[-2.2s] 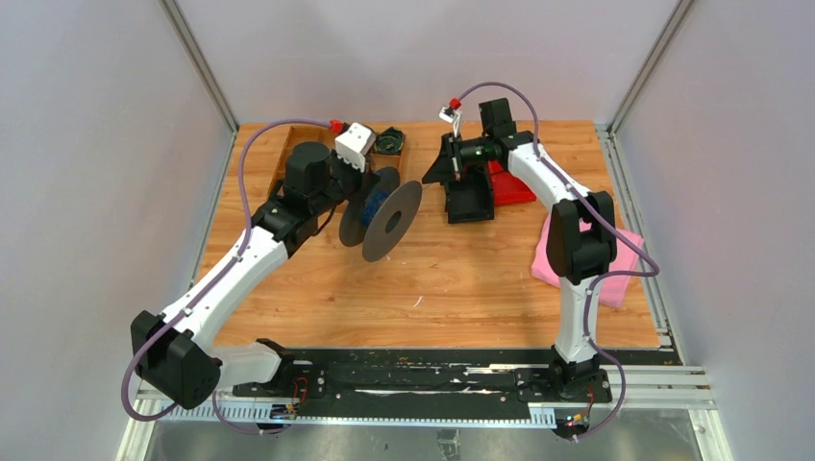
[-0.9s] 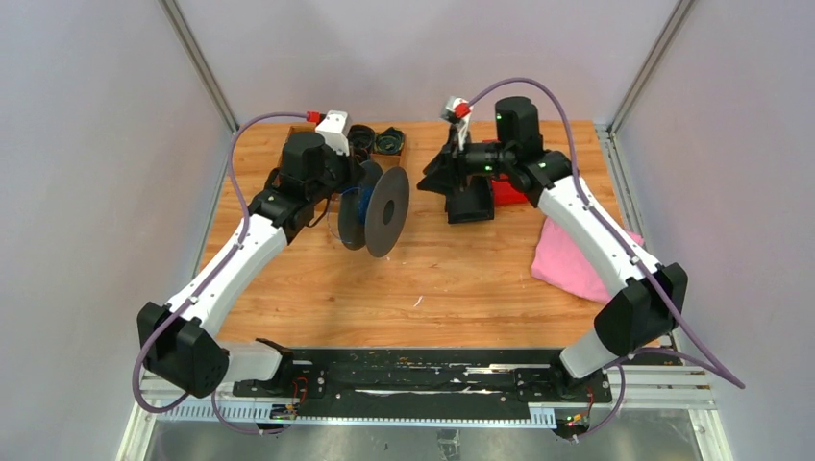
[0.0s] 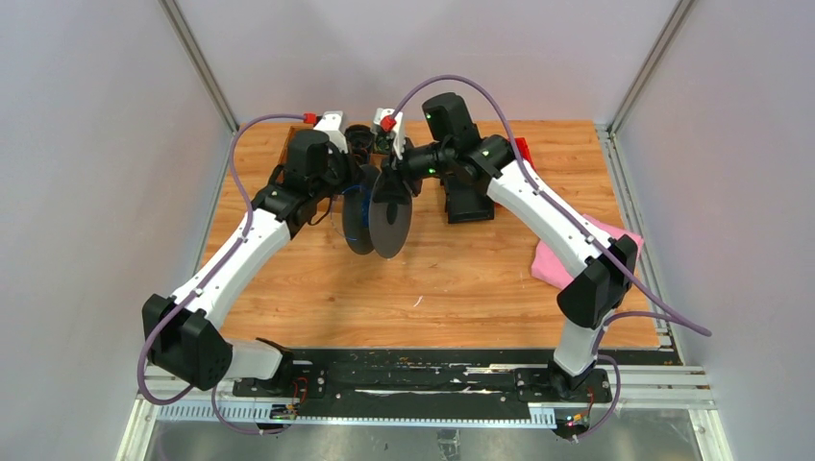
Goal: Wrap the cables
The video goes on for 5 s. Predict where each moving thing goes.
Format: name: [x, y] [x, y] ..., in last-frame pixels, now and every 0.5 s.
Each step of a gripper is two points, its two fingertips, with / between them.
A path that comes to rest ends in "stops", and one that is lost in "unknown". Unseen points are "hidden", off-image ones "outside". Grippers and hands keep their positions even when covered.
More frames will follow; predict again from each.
dark grey spool with blue cable: [377, 211] [379, 214] [378, 213] [377, 211] [376, 209] [376, 208] [375, 210] [377, 212] [379, 209] [374, 195] [369, 186]
robot's left gripper: [365, 173]/[366, 173] [368, 175]/[369, 175] [366, 175]/[367, 175] [364, 175]/[364, 175] [360, 171]/[360, 171] [360, 171]/[360, 171] [358, 173]/[358, 173] [368, 174]/[368, 174] [371, 169]/[371, 169] [356, 158]/[356, 157] [345, 152]/[345, 152]
robot's right gripper: [372, 200]/[376, 186] [370, 198]/[372, 186] [372, 209]/[375, 198] [356, 228]/[360, 218] [350, 242]/[354, 232] [349, 242]/[350, 241] [384, 184]/[384, 183] [423, 145]/[424, 145] [429, 179]/[429, 178] [426, 210]/[426, 209] [404, 220]/[405, 219]

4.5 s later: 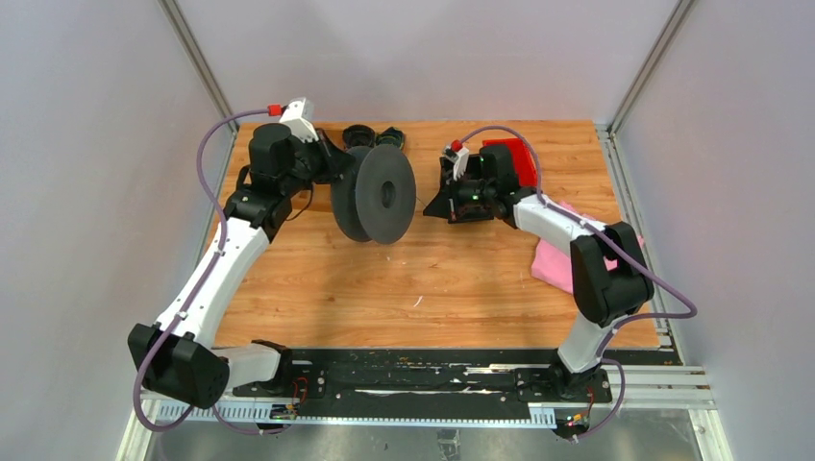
dark grey spool with blue cable: [373, 194] [368, 185] [364, 183] [364, 180] [364, 181] [363, 188] [369, 195] [375, 203] [374, 205] stops
robot's left gripper: [354, 157]/[354, 157] [342, 152]/[342, 152] [327, 157]/[327, 157] [330, 165]/[330, 165] [329, 164]/[329, 164] [329, 168]/[330, 168] [337, 168]/[337, 168] [353, 172]/[353, 172] stops
robot's right gripper: [423, 212]/[424, 212] [402, 222]/[403, 221] [390, 220]/[391, 220] [387, 217]/[387, 217] [373, 217]/[374, 217] [373, 217]/[376, 217] [390, 192]/[396, 181] [370, 196]/[375, 183] [357, 203]/[363, 195] [353, 196]/[354, 195] [354, 190]/[355, 187]

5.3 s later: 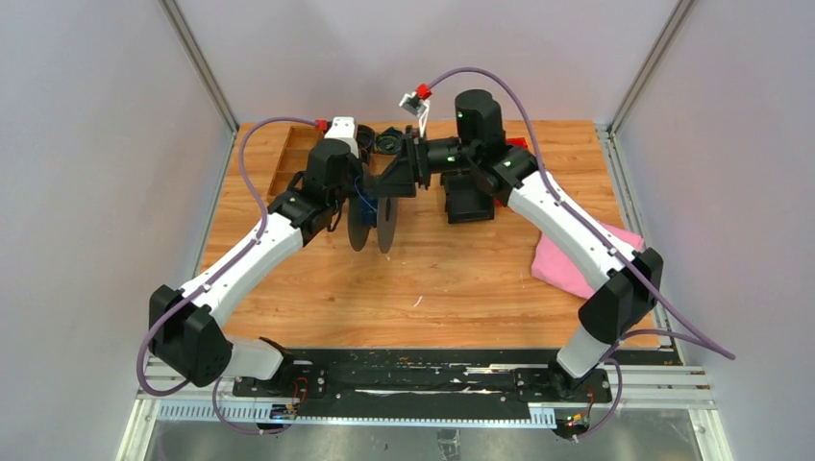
dark grey spool with blue cable: [372, 209] [388, 211] [396, 214] [396, 214] [396, 212] [397, 210] [400, 210] [400, 211] [399, 211] [393, 207] [384, 201]
robot's left gripper: [360, 172]/[360, 172] [377, 174]/[377, 174] [386, 175]/[386, 175] [386, 175]/[386, 175] [385, 175]/[385, 175] [387, 172]/[387, 172] [391, 171]/[391, 171] [391, 173]/[391, 173] [388, 172]/[389, 172] [379, 167]/[379, 167] [360, 170]/[360, 170]
robot's right gripper: [371, 192]/[375, 183] [391, 182]/[396, 173] [380, 188]/[383, 180] [373, 187]/[375, 182] [379, 176]/[380, 176] [414, 160]/[415, 160] [428, 163]/[429, 162] [437, 176]/[437, 176] [434, 193]/[435, 193] [430, 206]/[431, 205] [418, 216]/[418, 216]

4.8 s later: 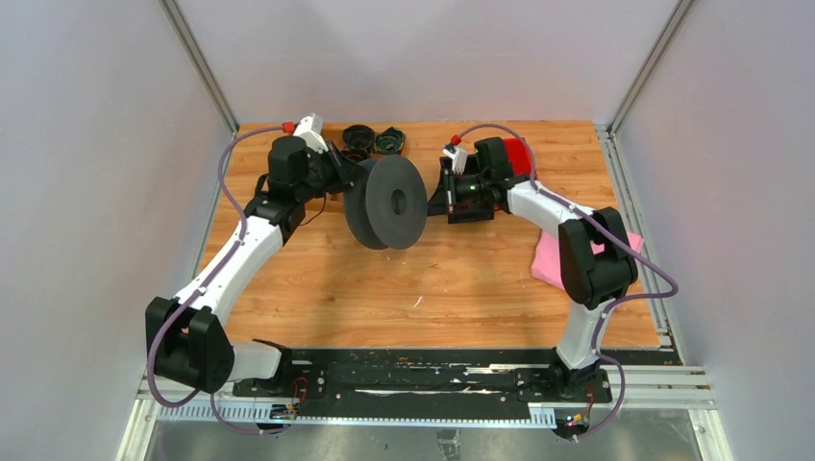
dark grey spool with blue cable: [386, 202] [381, 196] [380, 191] [378, 185] [375, 179] [374, 182] [368, 199] [360, 230] [358, 249] stops
robot's left gripper: [365, 168]/[365, 168] [354, 166]/[354, 166] [353, 163]/[353, 162] [350, 156]/[350, 156] [346, 152]/[346, 152] [346, 152]/[346, 152] [350, 167]/[350, 167] [368, 193]/[368, 193] [374, 217]/[375, 217] stops
robot's right gripper: [422, 214]/[422, 214] [408, 213]/[409, 214] [405, 214]/[406, 215] [403, 215]/[405, 217] [399, 221]/[401, 223] [403, 221]/[405, 223] [443, 186]/[450, 182] [421, 165]/[428, 154] [376, 179]/[385, 175] [365, 192]/[370, 190] [375, 194]/[376, 194]

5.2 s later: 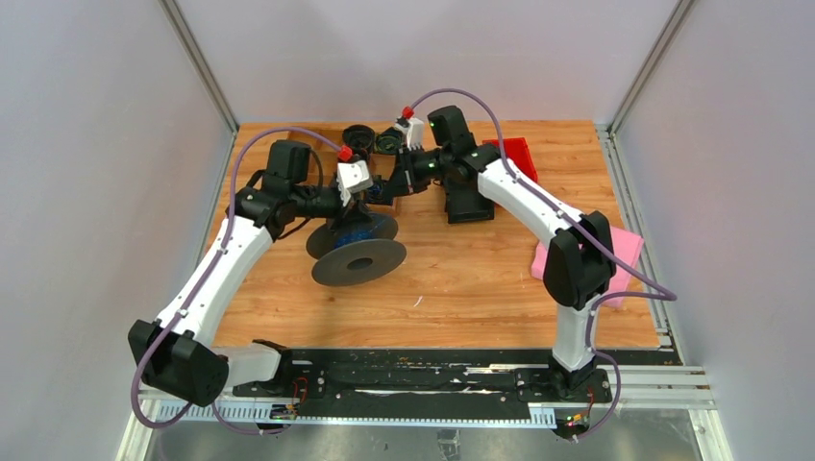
dark grey spool with blue cable: [355, 250] [363, 236] [371, 222] [376, 206] [375, 191] [372, 189] [364, 208] [367, 213] [380, 192] [384, 172] [390, 181]
robot's left gripper: [374, 218]/[374, 218] [369, 195]/[369, 196] [368, 181]/[368, 181] [363, 160]/[363, 160] [352, 151]/[352, 151] [350, 150]/[351, 150] [355, 170]/[355, 170] [362, 177]/[362, 177] [361, 152]/[361, 152] [358, 144]/[358, 144] [360, 157]/[360, 157]
robot's right gripper: [383, 195]/[384, 194] [414, 205]/[415, 205] [409, 219]/[410, 219] [403, 226]/[405, 226] [400, 231]/[403, 231] [401, 227]/[404, 227] [442, 197]/[450, 195] [441, 186]/[449, 182] [455, 187]/[465, 184] [470, 199]/[480, 196] [470, 204]/[479, 201]

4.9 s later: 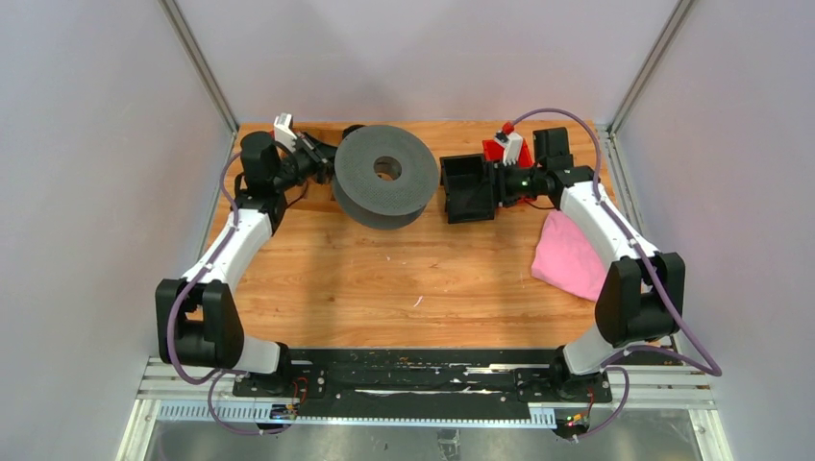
dark grey spool with blue cable: [386, 177] [424, 217] [442, 240] [450, 257] [451, 261] [450, 263] [453, 270] stops
robot's left gripper: [360, 154]/[360, 154] [403, 190]/[403, 190] [433, 216]/[433, 216] [437, 227]/[438, 227] [436, 232]/[439, 230] [432, 238]/[439, 234] [418, 236]/[428, 231] [397, 222]/[411, 221] [311, 177]/[349, 185] [265, 172]/[309, 180] [267, 189]/[310, 197]
robot's right gripper: [468, 204]/[477, 202] [520, 197]/[531, 197] [531, 206]/[543, 206] [530, 210]/[541, 210] [530, 211]/[541, 211] [529, 212]/[540, 212] [528, 212]/[539, 212] [533, 212]/[547, 211] [552, 195]/[580, 190] [560, 188]/[593, 182] [556, 205]/[590, 197]

